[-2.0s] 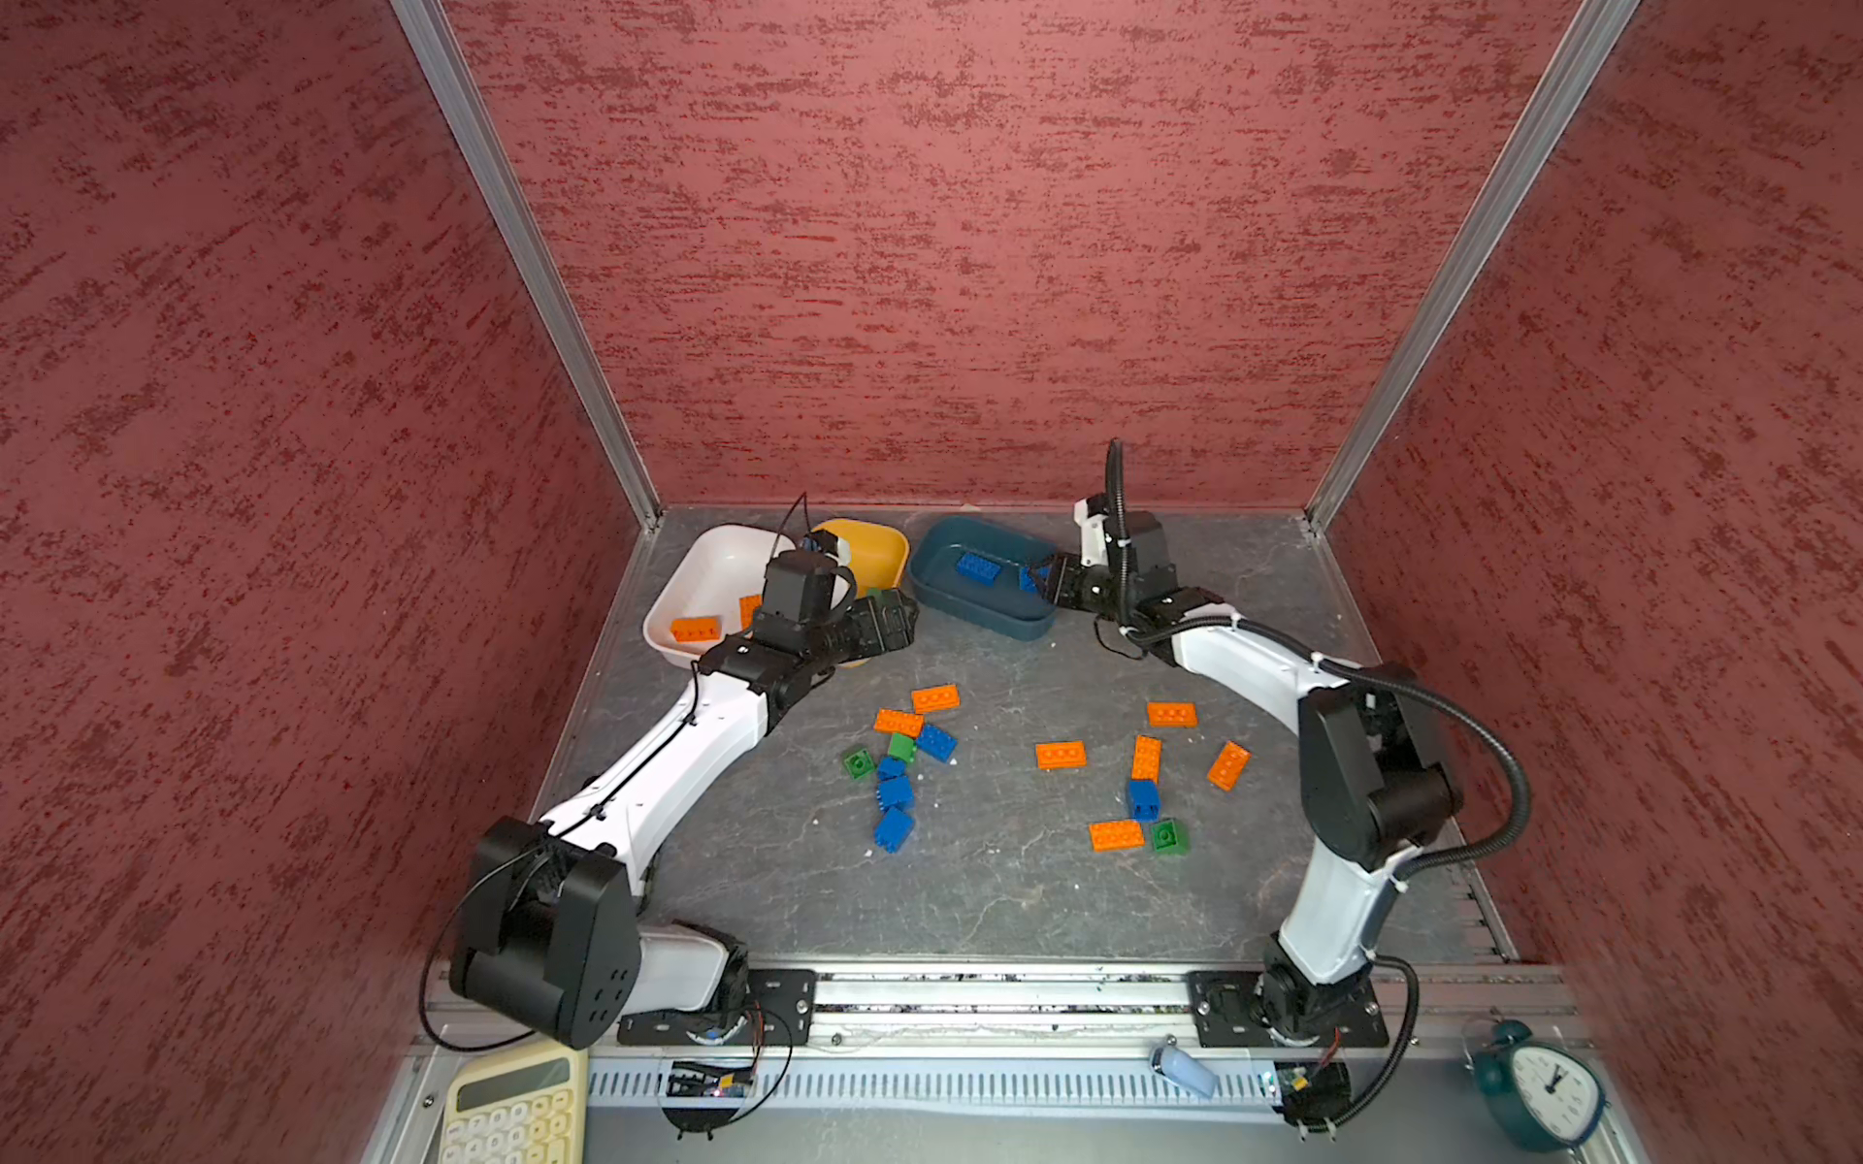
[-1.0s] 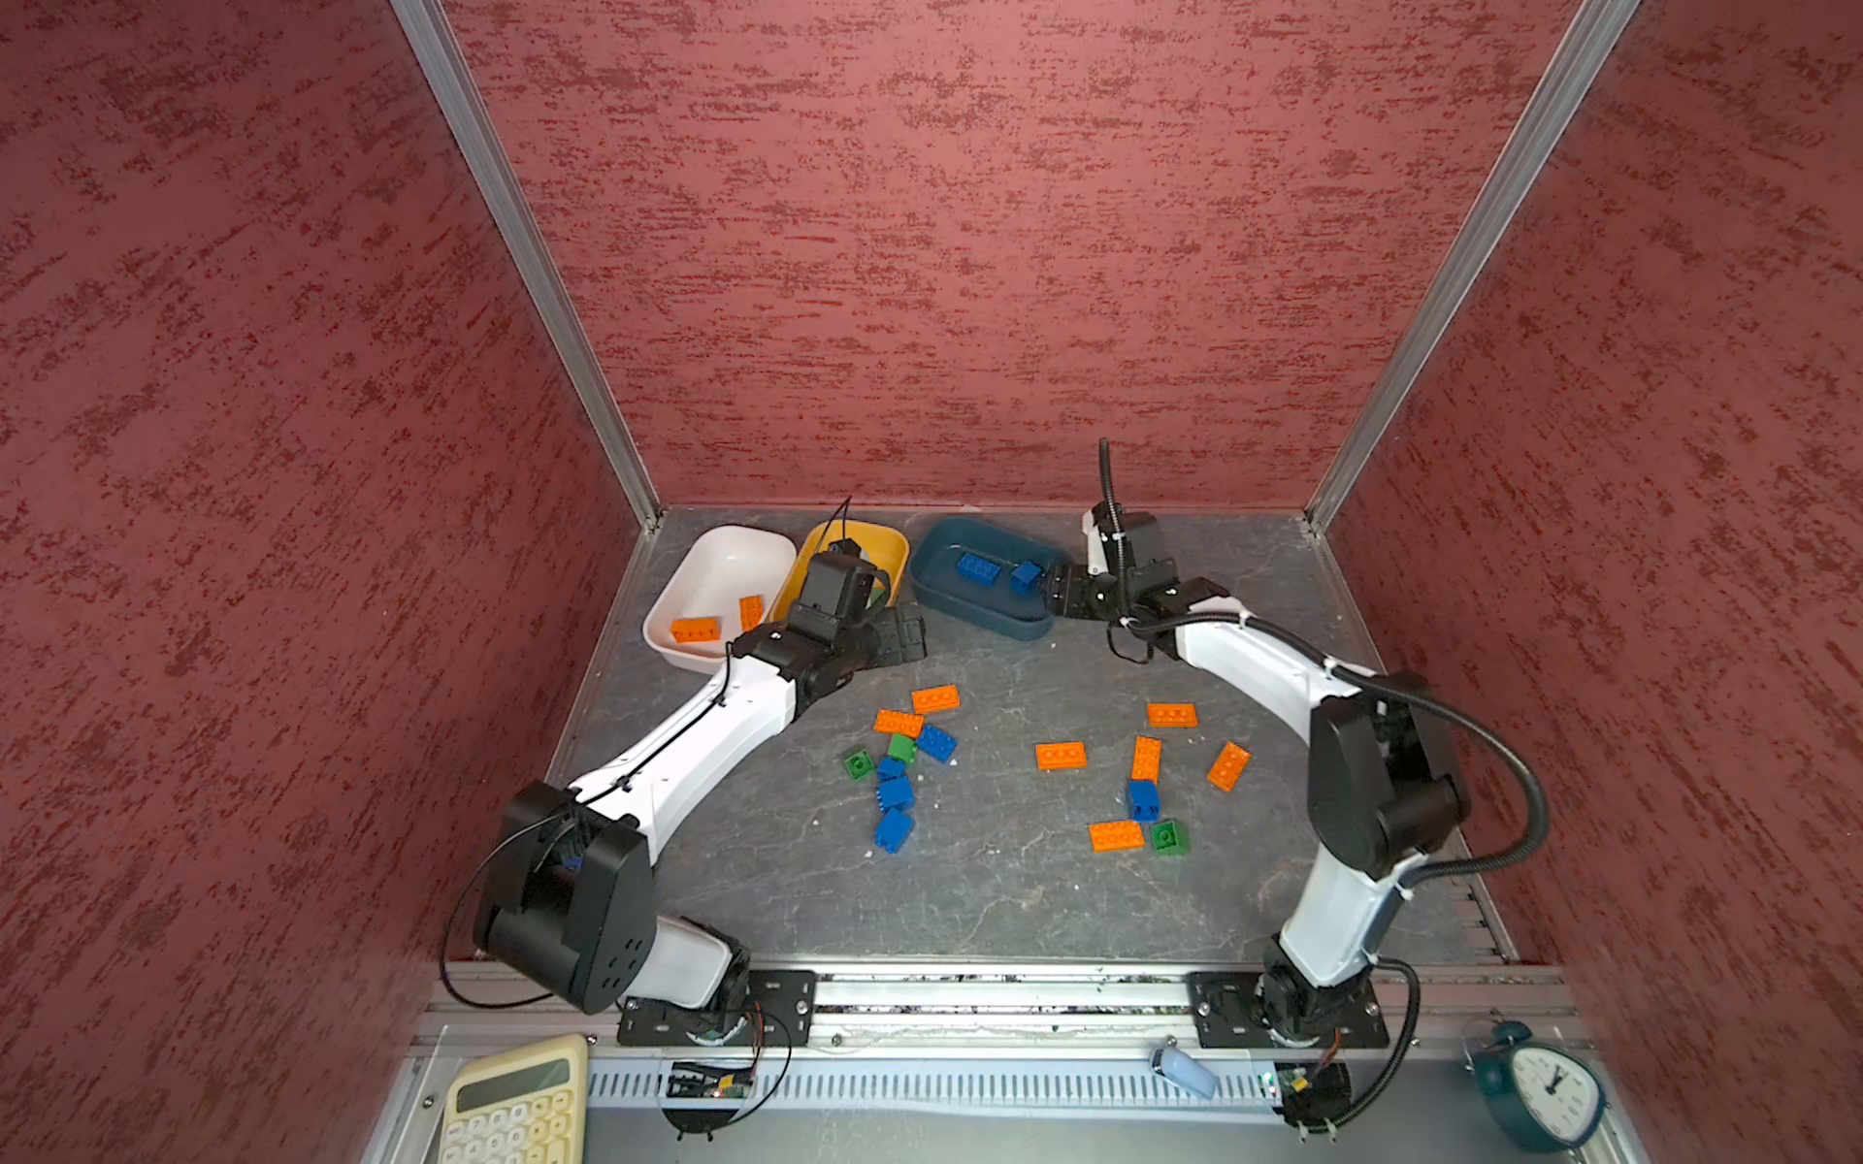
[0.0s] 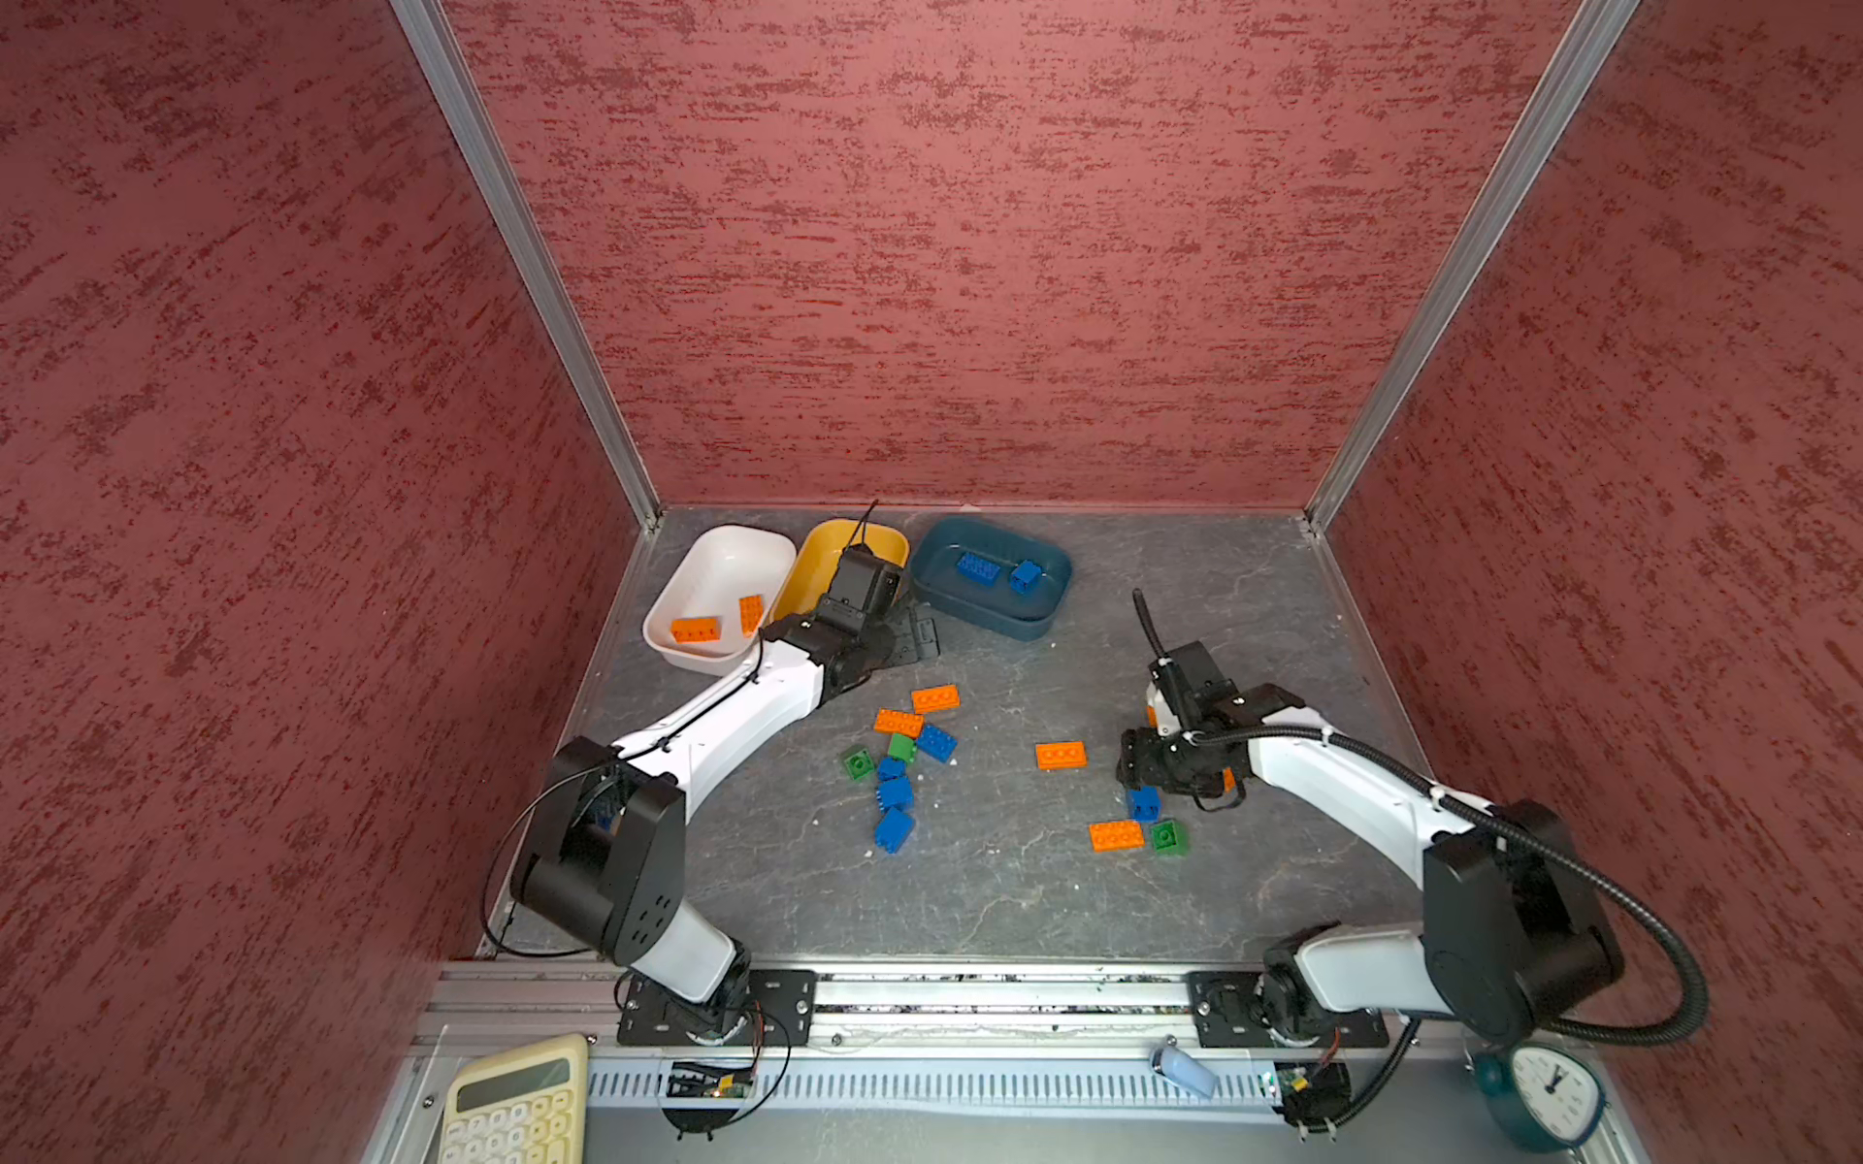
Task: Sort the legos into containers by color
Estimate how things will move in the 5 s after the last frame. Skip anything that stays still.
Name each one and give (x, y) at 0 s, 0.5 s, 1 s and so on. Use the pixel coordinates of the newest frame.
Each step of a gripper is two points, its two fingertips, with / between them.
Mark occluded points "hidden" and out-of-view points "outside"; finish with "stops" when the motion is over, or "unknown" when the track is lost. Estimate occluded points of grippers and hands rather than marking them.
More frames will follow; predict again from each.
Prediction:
blue lego brick: (1144, 797) (1144, 800) (1111, 759) (1051, 663) (1013, 607) (994, 588) stops
robot's left gripper: (864, 643)/(930, 630) (864, 644)/(930, 630) (876, 640)/(941, 627) (902, 635)/(967, 633) (883, 637)/(951, 633) (872, 636)/(941, 630) (886, 632)/(954, 627) (921, 615)/(989, 617) stops
robot's right gripper: (1117, 776)/(1166, 782) (1125, 800)/(1156, 803) (1103, 763)/(1124, 766) (1040, 661)/(1058, 666) (1003, 584)/(1021, 587) (999, 584)/(1036, 588) (1069, 637)/(1118, 642) (1104, 711)/(1151, 723) (1120, 753)/(1161, 764) (1125, 763)/(1157, 771) (1111, 763)/(1133, 765)

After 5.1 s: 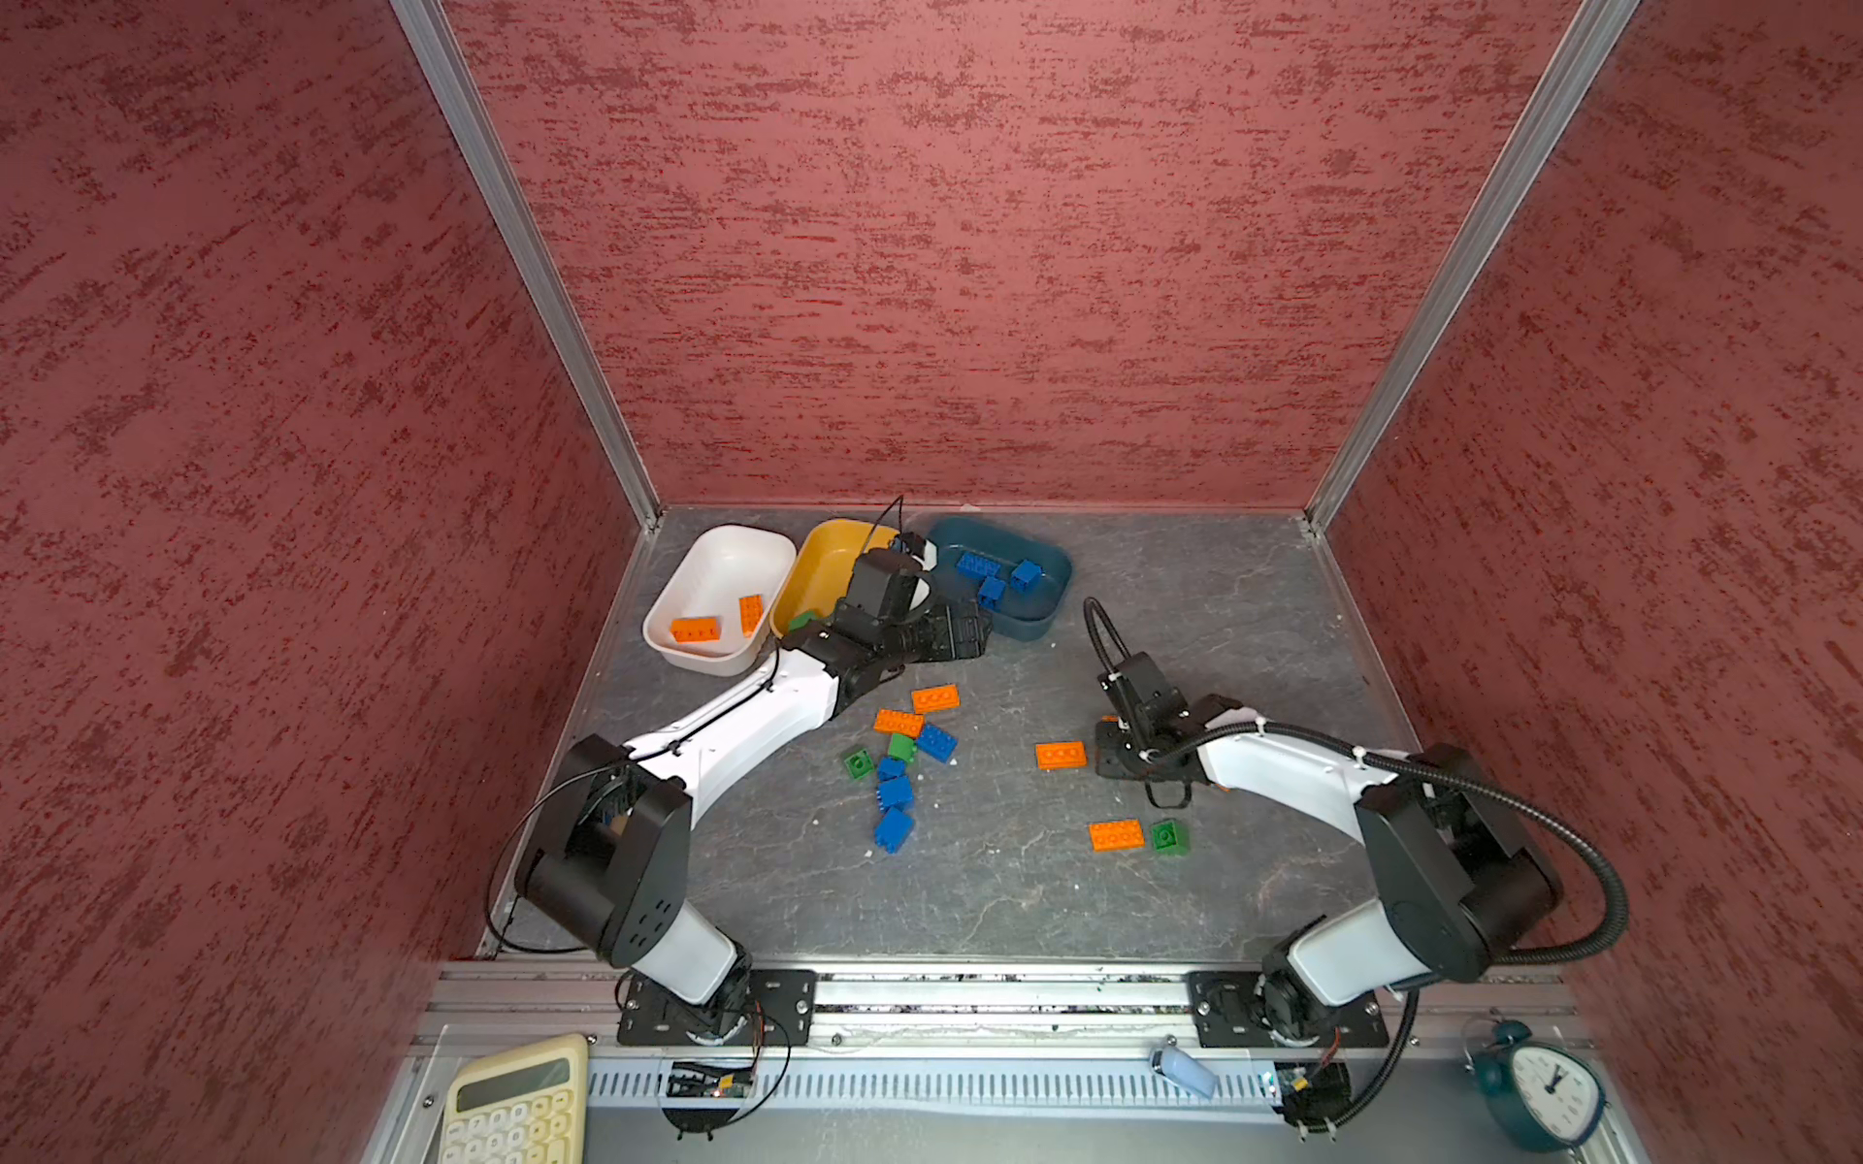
orange lego brick: hidden (1057, 687) (1028, 669) (1013, 658) (902, 608) (728, 608) (713, 579) (728, 591) (728, 591) hidden (728, 591)
robot's left gripper: (930, 626)/(991, 621) (963, 633)/(1018, 624) (1003, 656)/(1039, 642) (1022, 651)/(1033, 648) (898, 589)/(910, 583) (726, 568)/(739, 558) (690, 563)/(700, 553) (682, 589)/(728, 545) (706, 587)/(750, 538) (778, 591)/(823, 545) (833, 596)/(891, 563)
robot's right gripper: (1102, 757)/(1124, 758) (1049, 713)/(1069, 708) (1019, 691)/(1036, 680) (1008, 684)/(1024, 673) (994, 697)/(1047, 666) (1040, 672)/(1105, 661) (1054, 697)/(1120, 694) (1052, 728)/(1117, 728) (1031, 750)/(1093, 751) stops

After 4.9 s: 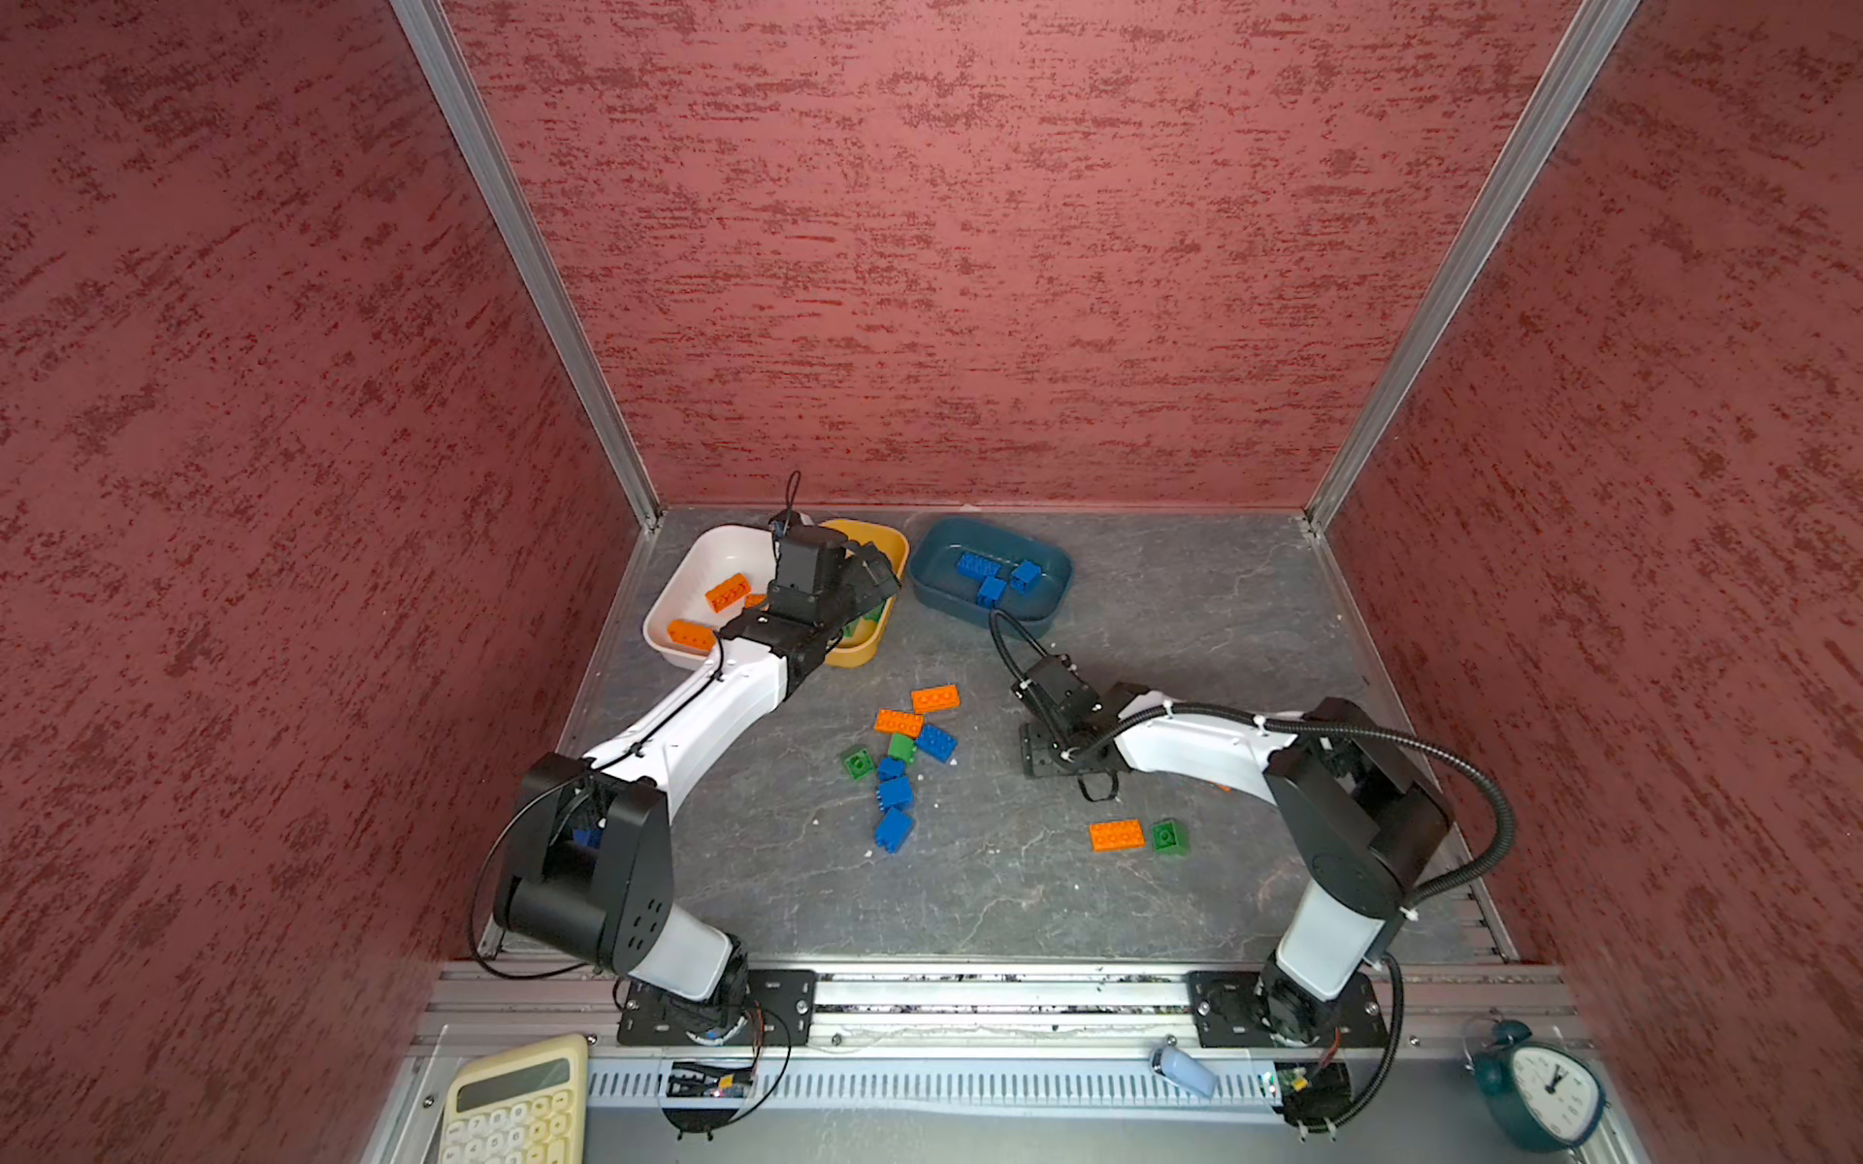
orange lego brick: hidden hidden (1030, 690) (1006, 687) (991, 684) (913, 657) (818, 623) hidden (723, 587) (731, 617) (731, 617)
robot's left gripper: (828, 595)/(884, 560) (863, 585)/(923, 561) (919, 633)/(974, 623) (965, 672)/(1005, 672) (989, 691)/(994, 692) (961, 667)/(967, 668) (804, 610)/(810, 606) (720, 569)/(725, 564) (700, 573)/(735, 541) (726, 556)/(777, 519) (726, 554)/(779, 516)
robot's right gripper: (1031, 756)/(1079, 752) (1043, 763)/(1086, 759) (1016, 710)/(1056, 696) (982, 705)/(1013, 673) (967, 705)/(995, 669) (952, 706)/(997, 657) (991, 674)/(1052, 656) (1052, 688)/(1120, 687) (1107, 752)/(1171, 769) (1156, 824)/(1200, 843) (1148, 834)/(1189, 847)

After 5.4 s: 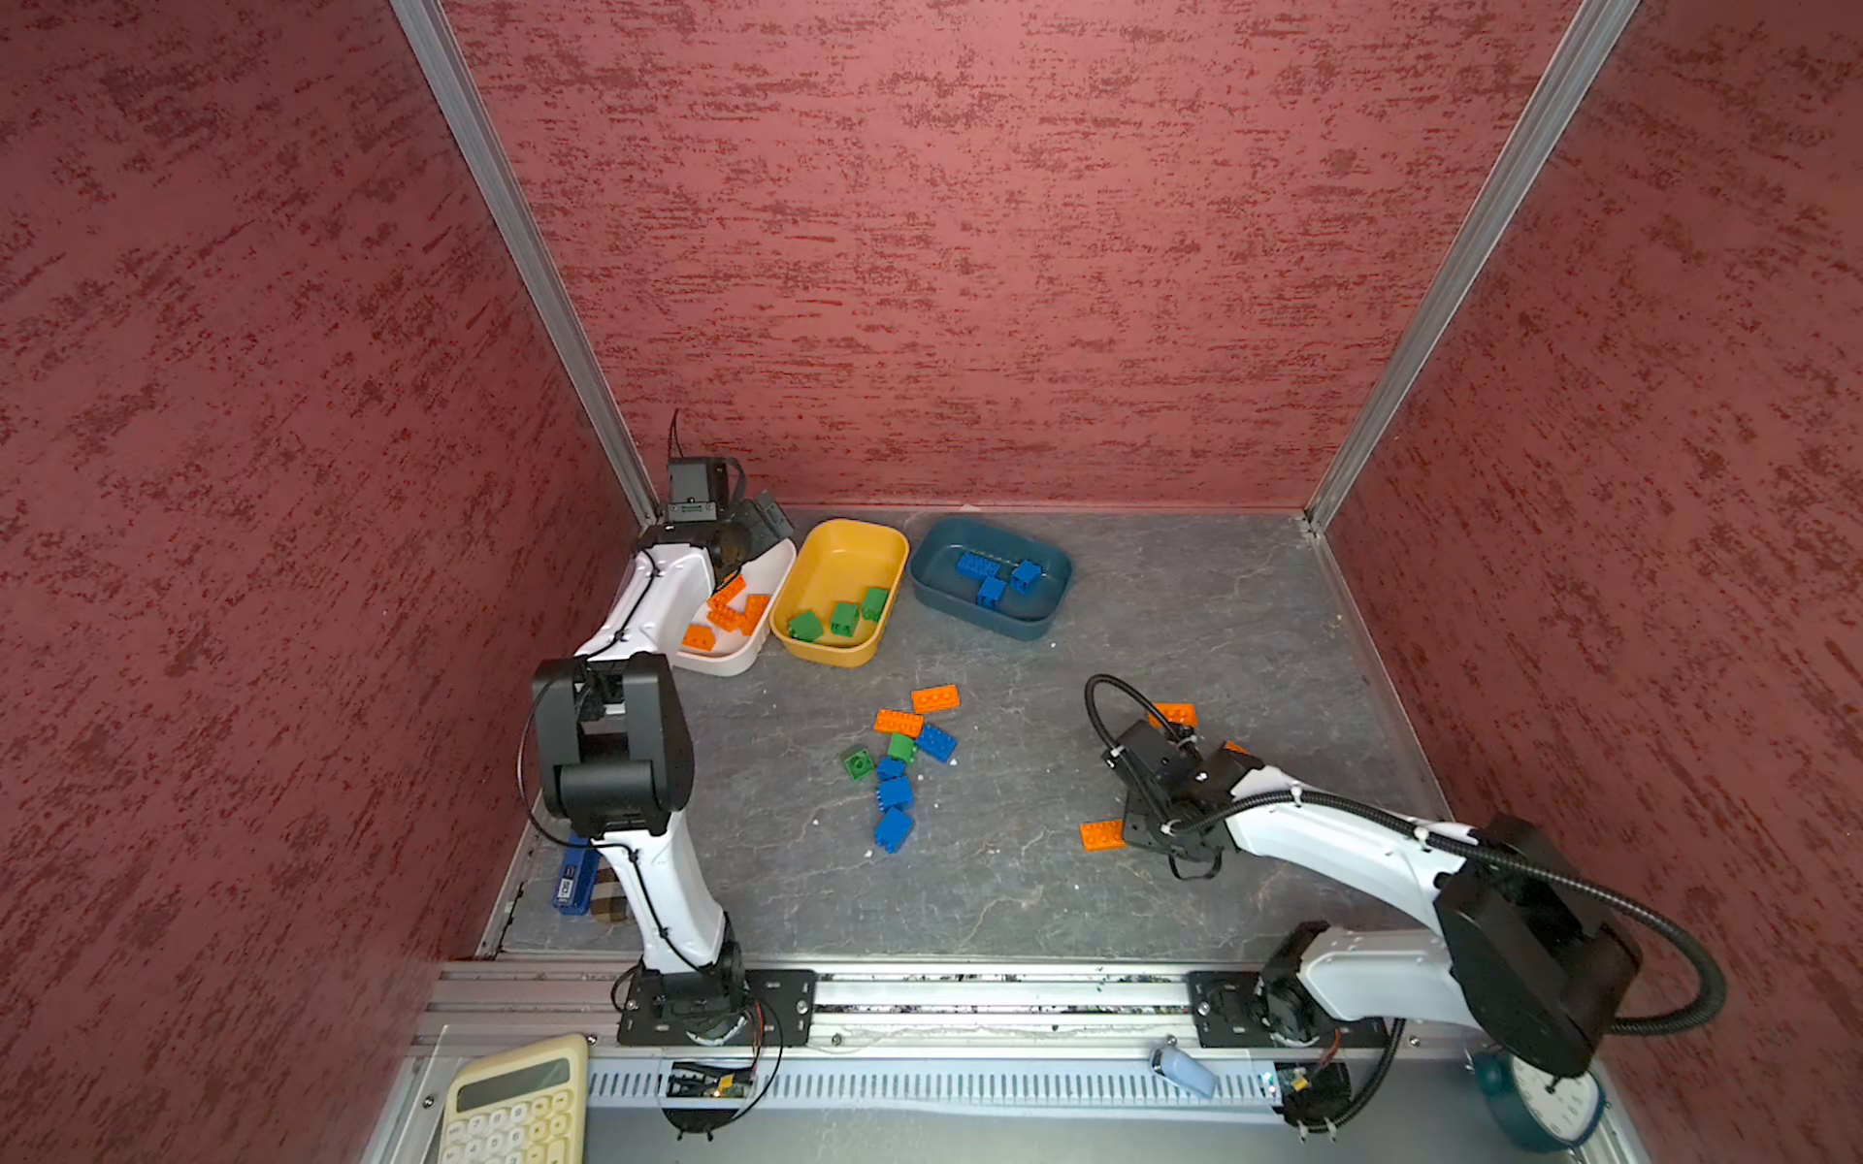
green lego brick: hidden (978, 649) (901, 617) (850, 610) (850, 621) (856, 631) (856, 631) hidden (856, 634) stops
robot's left gripper: (727, 555)/(780, 518) (778, 591)/(838, 558) (777, 718)/(838, 679) (807, 774)/(867, 737) (827, 781)/(875, 754) (843, 774)/(878, 758) (850, 764)/(872, 755) (842, 700)/(863, 690) (838, 580)/(857, 570) (833, 553)/(858, 538) (840, 568)/(891, 545)
robot's right gripper: (1138, 826)/(1169, 834) (1016, 666)/(1041, 667) (887, 598)/(907, 593) (843, 588)/(872, 573) (877, 613)/(920, 592) (962, 644)/(1023, 627) (999, 659)/(1064, 647) (1018, 648)/(1085, 643) (1037, 649)/(1105, 650) (1049, 652)/(1119, 656) (1053, 656)/(1122, 662)

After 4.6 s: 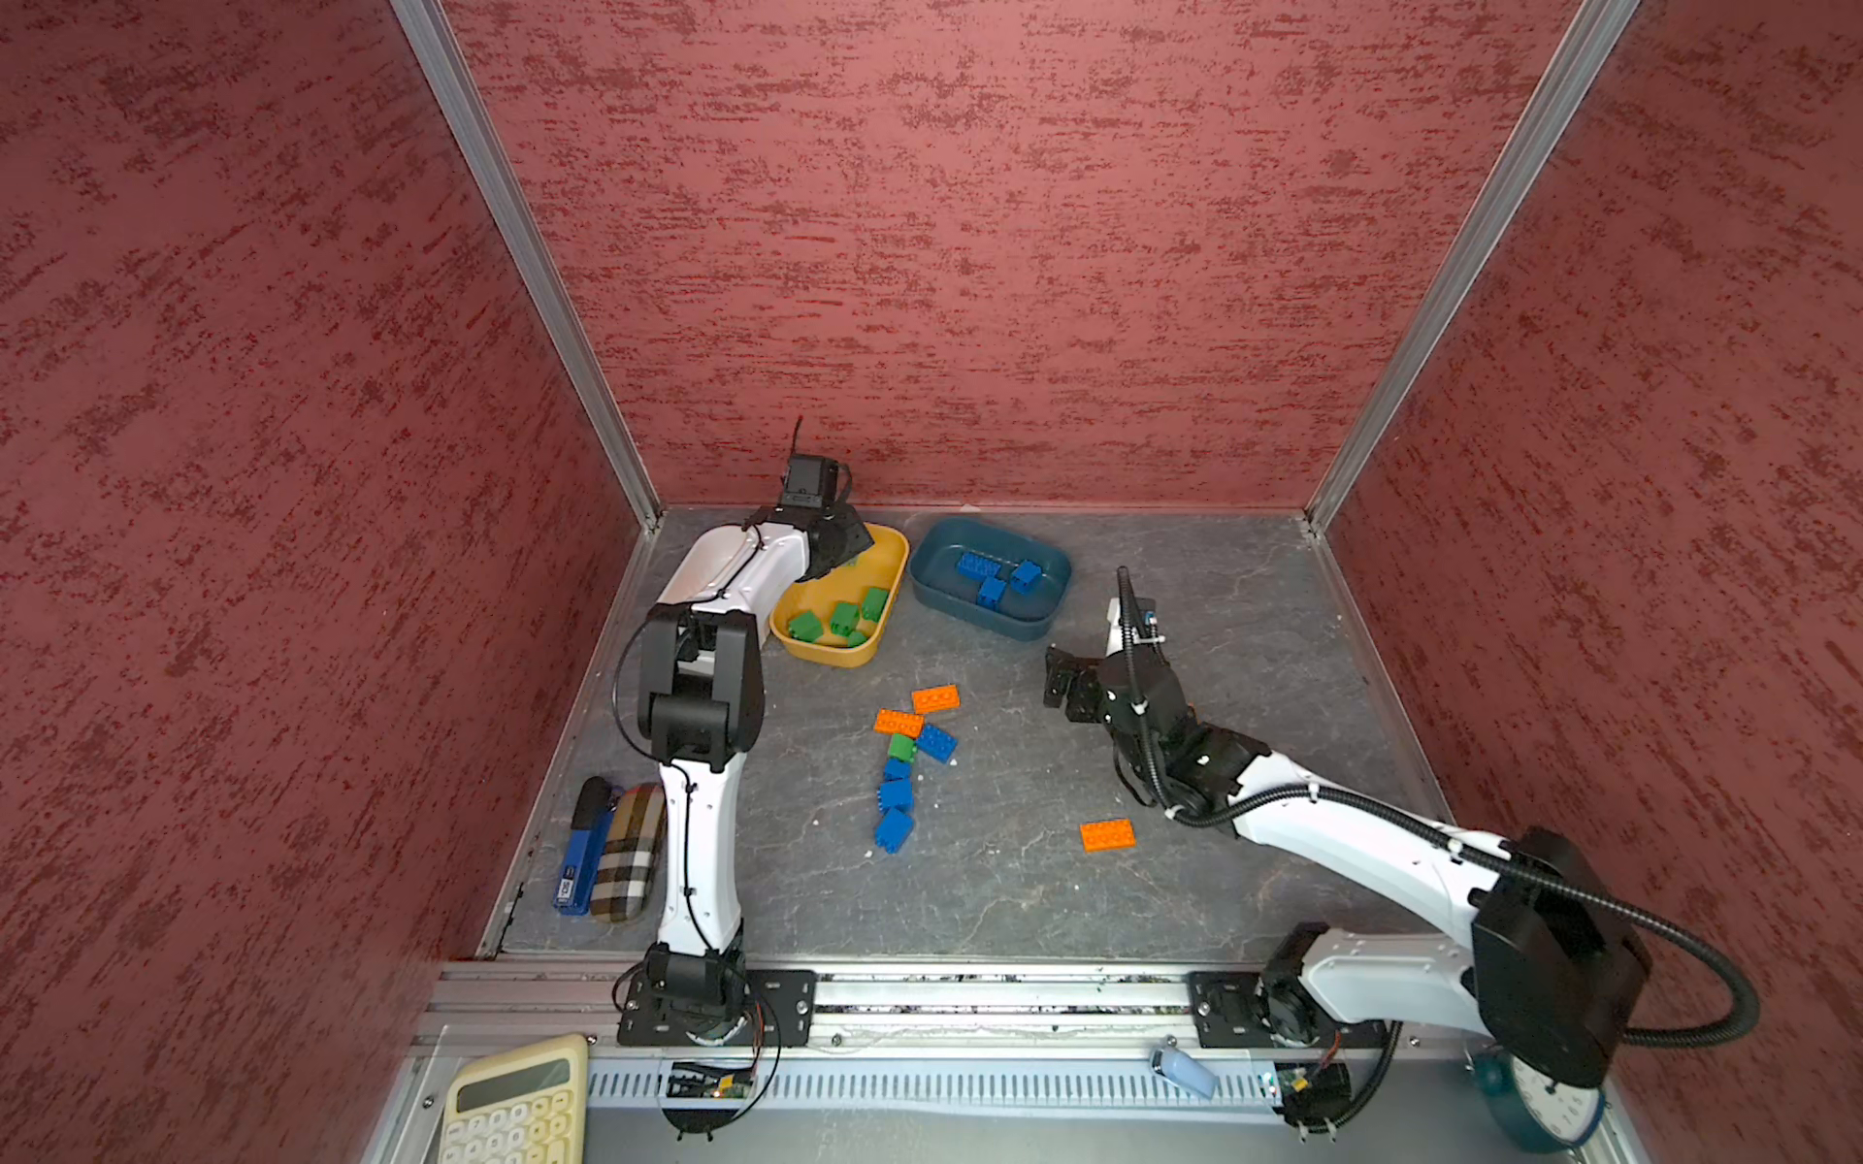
green lego brick: (899, 748) (899, 748) (899, 748) (899, 748) hidden hidden hidden hidden hidden (880, 568) (882, 562)
robot's left gripper: (834, 553)/(863, 535) (851, 578)/(911, 557) (879, 699)/(941, 700) (882, 741)/(928, 744) (893, 752)/(925, 759) (893, 749)/(914, 754) (867, 702)/(888, 702) (851, 616)/(870, 611) (837, 561)/(855, 553) (818, 570)/(873, 544) (799, 582)/(861, 554)
robot's right gripper: (1050, 652)/(1119, 657) (1054, 659)/(1124, 665) (1054, 664)/(1123, 669) (1053, 668)/(1122, 673) (1054, 671)/(1123, 675) (1038, 677)/(1106, 674) (987, 695)/(1046, 676) (954, 737)/(999, 708) (938, 753)/(975, 718) (930, 757)/(953, 726) (927, 751)/(937, 735)

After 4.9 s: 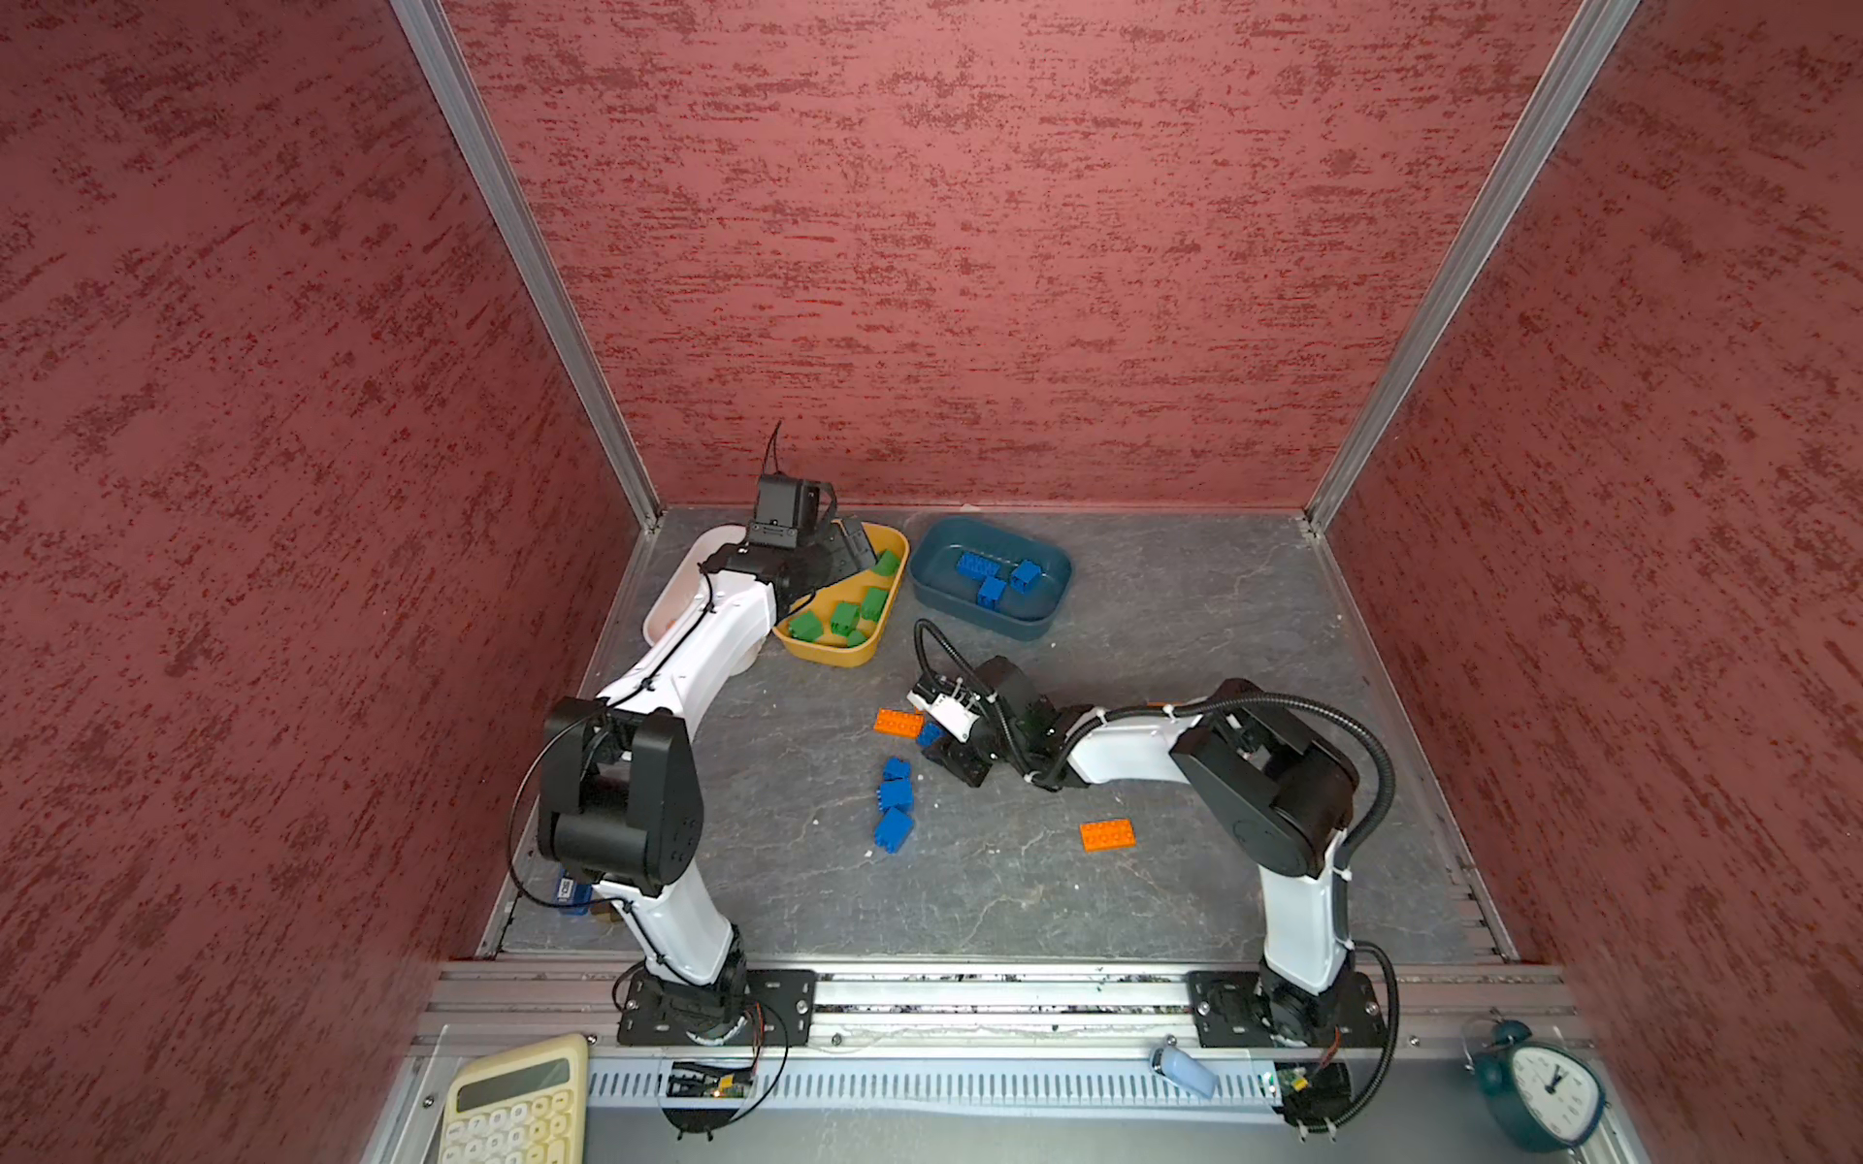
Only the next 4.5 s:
blue lego brick: (934, 739) (955, 716) (990, 597) (965, 578) stops
blue lego brick: (897, 771) (897, 771) (897, 771) (897, 771) hidden hidden hidden (953, 576) stops
robot's left gripper: (804, 572)/(865, 544) (802, 613)/(870, 588) (825, 709)/(894, 686) (862, 770)/(920, 757) (885, 775)/(909, 773) (915, 712)/(938, 711) (948, 574)/(969, 570) (940, 557)/(974, 549) (903, 569)/(959, 552) (830, 621)/(892, 594)
robot's right gripper: (925, 754)/(939, 733) (949, 723)/(960, 707) (977, 583)/(993, 575) (958, 565)/(1012, 550) (991, 585)/(1049, 571) (1020, 615)/(1080, 603) (1033, 652)/(1092, 640) (983, 710)/(1030, 678) (928, 782)/(944, 737) (901, 806)/(903, 765)

